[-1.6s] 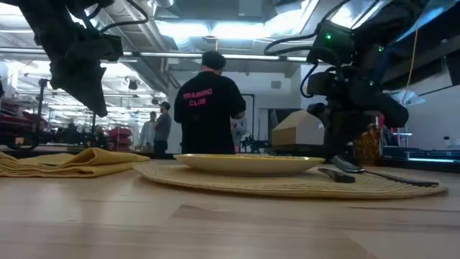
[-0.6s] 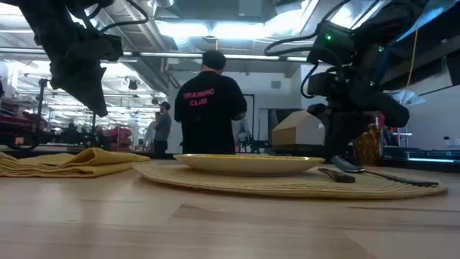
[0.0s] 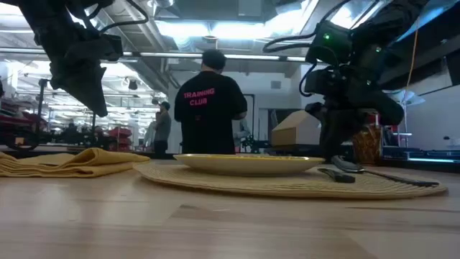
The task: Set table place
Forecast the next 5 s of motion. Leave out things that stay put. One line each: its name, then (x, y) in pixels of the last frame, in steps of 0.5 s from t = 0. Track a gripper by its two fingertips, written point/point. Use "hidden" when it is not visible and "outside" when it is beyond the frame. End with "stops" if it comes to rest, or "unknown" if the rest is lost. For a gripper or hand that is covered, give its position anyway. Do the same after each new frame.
metal table knife: (337, 176) (337, 176) (337, 176) (337, 176) (337, 176) (337, 176) (342, 176) (352, 176) (364, 178) (376, 179) (383, 179)
right gripper: (328, 161)/(324, 160) (334, 159)/(329, 157) (339, 157)/(334, 155) (341, 158)/(336, 156) (332, 170)/(326, 168) (335, 172)/(329, 170) (344, 175)/(339, 173) (354, 173)/(348, 171) (360, 163)/(354, 161) (365, 153)/(360, 151) (369, 140)/(364, 139)

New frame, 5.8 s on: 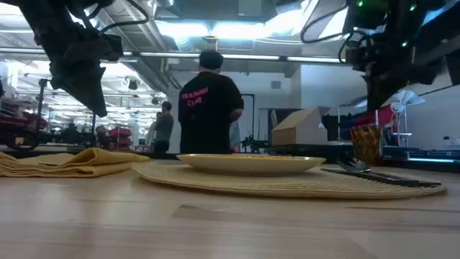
left gripper: (102, 117)/(106, 114) (102, 117)/(106, 115) (102, 118)/(106, 116) (101, 119)/(106, 117) (101, 119)/(105, 117) (101, 120)/(105, 118) (100, 122)/(104, 119) (99, 124)/(103, 122) (97, 126)/(102, 124) stops
right gripper: (372, 114)/(368, 112) (372, 122)/(368, 121) (372, 131)/(368, 130) (372, 138)/(368, 137) (373, 139)/(369, 138) (374, 141)/(370, 139) (369, 141)/(365, 139) (361, 140)/(356, 139) (353, 139)/(348, 138) (348, 134)/(343, 133) (348, 128)/(344, 126)

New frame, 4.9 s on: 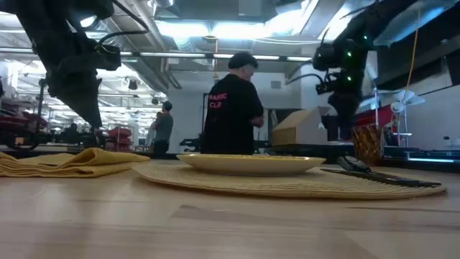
amber textured cup: (367, 145) (367, 145) (366, 145) (360, 144) (348, 138) (337, 133) (332, 136) (331, 137) stops
right gripper: (346, 127)/(342, 125) (355, 131)/(352, 129) (361, 136)/(358, 135) (360, 139)/(357, 137) (352, 131)/(349, 130) (343, 124)/(340, 123) (338, 128)/(336, 127) (337, 129)/(335, 127) (337, 130)/(335, 129) (337, 132)/(333, 131) (335, 128)/(329, 128)

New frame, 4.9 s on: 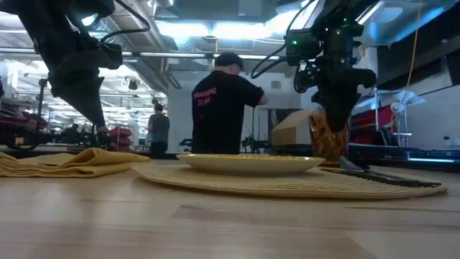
folded yellow napkin: (69, 164) (69, 164) (69, 164) (69, 164) (69, 164) (69, 164) (72, 165) (77, 165) (81, 165) (78, 165) (76, 165)
left gripper: (100, 127)/(105, 125) (106, 120)/(111, 118) (113, 114)/(117, 111) (80, 122)/(85, 121) (45, 152)/(50, 150) (46, 160)/(56, 158) (54, 161)/(65, 159) (49, 162)/(61, 160) (39, 163)/(50, 161) (47, 164)/(56, 162) (54, 165)/(62, 163)
right gripper: (336, 132)/(329, 131) (332, 116)/(327, 115) (328, 100)/(325, 99) (338, 89)/(334, 88) (344, 81)/(340, 80) (344, 81)/(339, 81) (344, 81)/(340, 81) (345, 81)/(341, 81) stops

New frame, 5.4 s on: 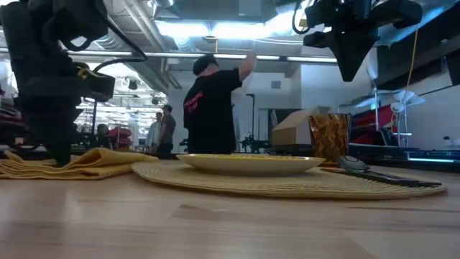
left gripper: (60, 165)/(67, 163) (78, 136)/(84, 133) (95, 106)/(101, 103) (72, 71)/(102, 62) (78, 75)/(99, 45) (99, 87)/(121, 59) (105, 85)/(131, 57) (102, 96)/(133, 72) (100, 97)/(130, 67) (95, 91)/(123, 59) (93, 89)/(123, 61)
right gripper: (349, 82)/(344, 81) (350, 66)/(346, 65) (351, 50)/(348, 49) (357, 44)/(348, 44) (354, 31)/(355, 29) (351, 32)/(372, 67) (362, 39)/(376, 82) (361, 57)/(377, 86) (359, 71)/(378, 88) (358, 72)/(378, 89) (356, 86)/(378, 95)

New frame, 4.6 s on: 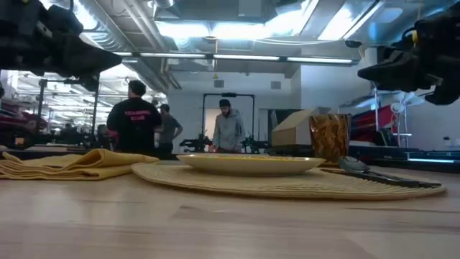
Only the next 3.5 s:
right gripper: (358, 73)/(378, 89) (356, 89)/(378, 96) (357, 77)/(377, 91) (359, 68)/(376, 87) stops

